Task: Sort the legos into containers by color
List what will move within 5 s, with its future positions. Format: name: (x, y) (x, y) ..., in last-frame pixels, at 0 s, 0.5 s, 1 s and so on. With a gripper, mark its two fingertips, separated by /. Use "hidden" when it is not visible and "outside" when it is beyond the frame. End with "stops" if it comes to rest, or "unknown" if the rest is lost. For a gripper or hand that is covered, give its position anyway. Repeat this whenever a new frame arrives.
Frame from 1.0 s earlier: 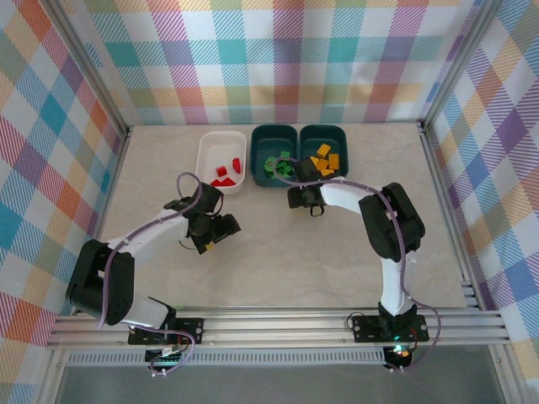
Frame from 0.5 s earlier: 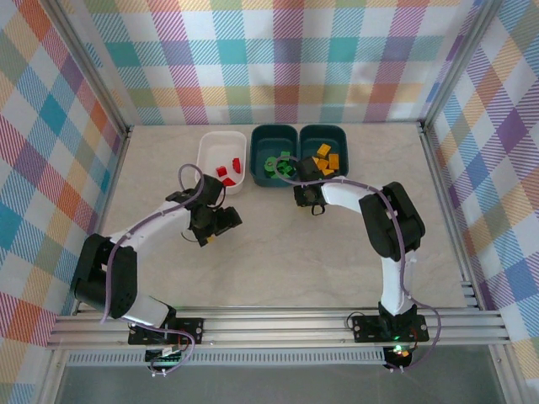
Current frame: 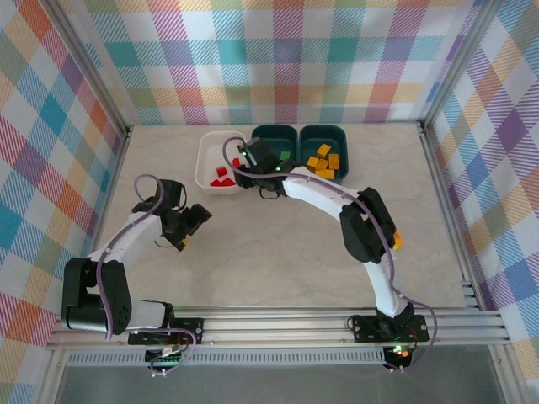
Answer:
round yellow lego piece: (392, 239) (392, 239) (392, 239) (392, 239) hidden (372, 231) hidden hidden hidden hidden (323, 161)
red lego brick: hidden (384, 226) (384, 226) (384, 226) hidden hidden hidden hidden hidden hidden (373, 214)
yellow lego brick: hidden (376, 221) (376, 221) (375, 219) (369, 210) (367, 210) (367, 209) hidden hidden hidden (366, 209)
robot's left gripper: (190, 240)/(207, 220) (204, 234)/(220, 216) (255, 241)/(275, 232) (269, 238)/(290, 231) (269, 239)/(289, 233) (267, 241)/(288, 235) (264, 242)/(285, 236) (254, 230)/(274, 220) (221, 217)/(234, 199) (242, 227)/(260, 213) (255, 234)/(275, 224)
robot's right gripper: (241, 174)/(249, 172) (229, 173)/(246, 168) (355, 179)/(379, 188) (382, 229)/(403, 247) (348, 222)/(372, 233) (364, 227)/(382, 239) (371, 227)/(379, 232) (351, 203)/(360, 207) (312, 160)/(329, 166) (358, 184)/(378, 197) (372, 207)/(386, 220)

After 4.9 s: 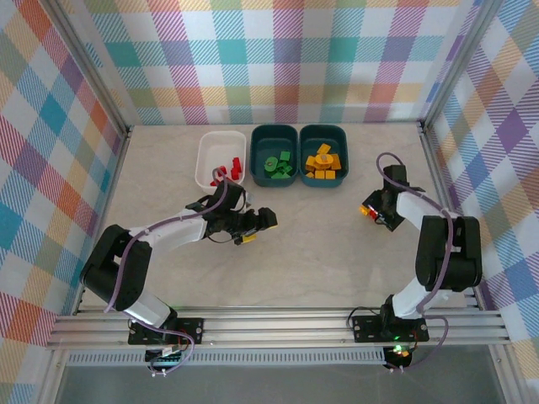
white plastic bin: (221, 162) (221, 162) (221, 162) (221, 162) (218, 161) (218, 161) (218, 161) (220, 160) (227, 158) stops
small red lego brick: (235, 173) (235, 173) (235, 173) (235, 173) (234, 174) (234, 174) (234, 173) (235, 173) (244, 169) stops
red lego brick: (373, 214) hidden hidden hidden (213, 172) (210, 172) (208, 173) (209, 173) (218, 172) (222, 171) (222, 171)
yellow lego brick: (365, 209) (366, 208) (366, 208) hidden (366, 208) (366, 208) (366, 208) (364, 208) (363, 202) (355, 185) (342, 161)
robot's left gripper: (255, 235)/(275, 225) (254, 233)/(274, 223) (201, 220)/(219, 201) (189, 252)/(204, 229) (193, 247)/(206, 224) (192, 237)/(205, 214) (186, 182)/(200, 161) (195, 183)/(211, 165) (213, 181)/(230, 165) (194, 180)/(215, 162) (177, 188)/(201, 171)
robot's right gripper: (372, 206)/(387, 221) (376, 208)/(382, 213) (326, 185)/(332, 188) (241, 165)/(247, 166) (229, 167)/(237, 169) (259, 169)/(279, 171) (362, 191)/(382, 204) (359, 198)/(372, 207) (362, 201)/(368, 206) (349, 152)/(355, 156) (332, 149)/(354, 161)

